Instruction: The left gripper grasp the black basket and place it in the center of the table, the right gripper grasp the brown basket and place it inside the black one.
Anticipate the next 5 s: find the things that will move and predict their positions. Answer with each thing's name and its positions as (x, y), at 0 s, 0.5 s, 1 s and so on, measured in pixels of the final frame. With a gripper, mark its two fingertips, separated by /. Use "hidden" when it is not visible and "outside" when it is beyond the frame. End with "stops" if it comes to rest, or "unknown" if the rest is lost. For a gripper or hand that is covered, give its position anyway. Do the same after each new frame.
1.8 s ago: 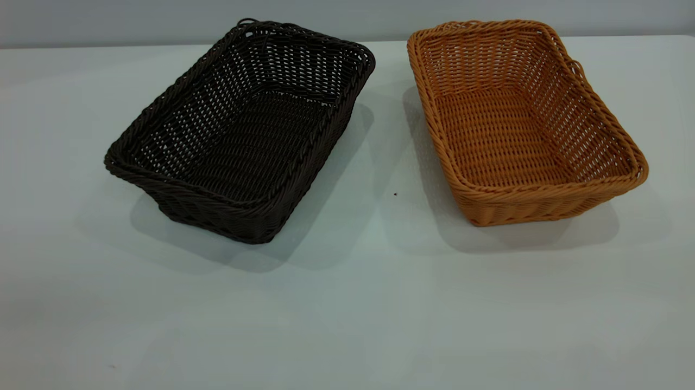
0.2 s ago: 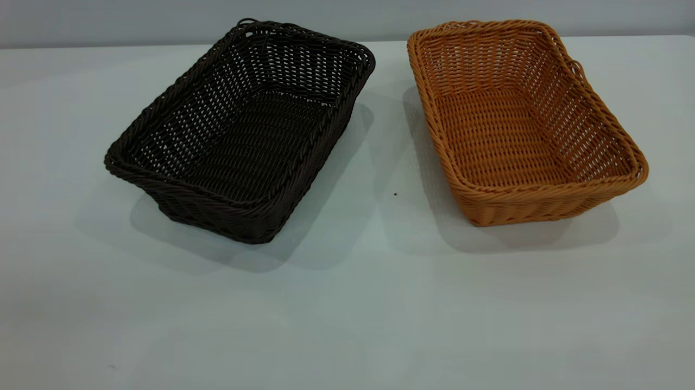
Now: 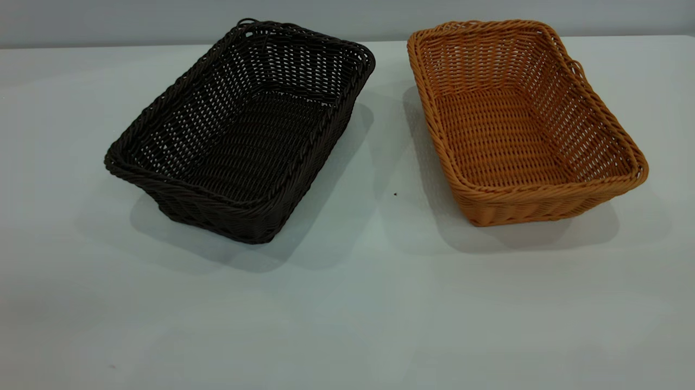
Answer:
black wicker basket: (243, 130) (243, 130) (243, 130) (243, 130) (243, 130) (243, 130) (242, 127) (237, 112) (232, 95) (232, 92) (230, 90)
brown wicker basket: (521, 122) (521, 122) (521, 122) (521, 122) (521, 122) (521, 122) (521, 122) (521, 122) (521, 122) (520, 122) (490, 116)
robot's left gripper: outside outside outside outside (91, 41)/(126, 48) (173, 83)/(202, 92) (200, 110)/(210, 113) (202, 82)/(207, 84) (200, 58)/(205, 60) (199, 53)/(204, 56) (197, 52)/(201, 54)
robot's right gripper: outside outside outside outside outside outside outside (648, 149)/outside (555, 154)/(593, 195) (530, 176)/(556, 213) (551, 185)/(554, 190)

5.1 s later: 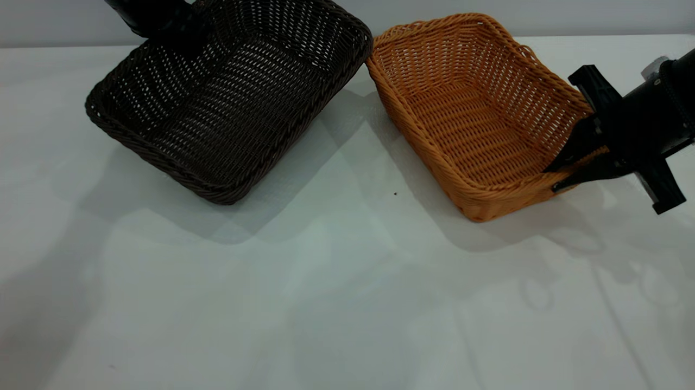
black wicker basket: (229, 90) (261, 124) (287, 151) (306, 168) (324, 186) (327, 188) (328, 189) (329, 190) (327, 190) (323, 191) (313, 194)
brown wicker basket: (485, 115) (500, 61) (508, 29) (508, 27) (508, 26) (503, 12) (466, 18) (397, 53) (346, 84) (314, 112) (305, 134)
robot's left gripper: (196, 52)/(201, 54) (213, 79)/(216, 82) (317, 99)/(317, 103) (343, 111)/(342, 117) (345, 98)/(344, 124) outside outside outside outside outside outside
robot's right gripper: (552, 183)/(556, 188) (589, 67)/(592, 72) (607, 56)/(611, 61) (606, 52)/(610, 57) (606, 48)/(610, 53) (606, 48)/(609, 53) outside (493, 45)/(498, 50) (467, 78)/(472, 81) (482, 80)/(487, 84) (473, 99)/(479, 103)

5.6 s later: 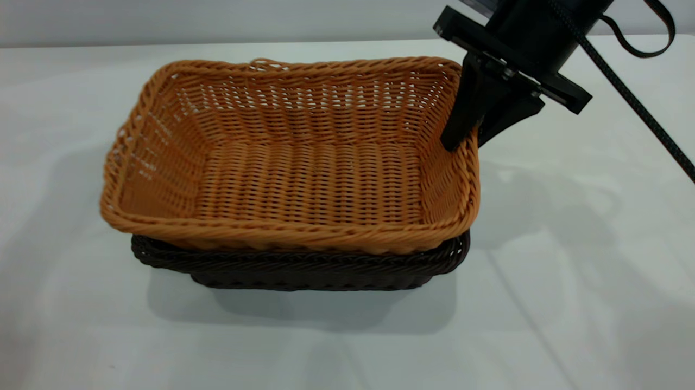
robot's right gripper: (449, 145)/(455, 147) (447, 156)/(456, 160) (433, 117)/(479, 133) outside outside stops

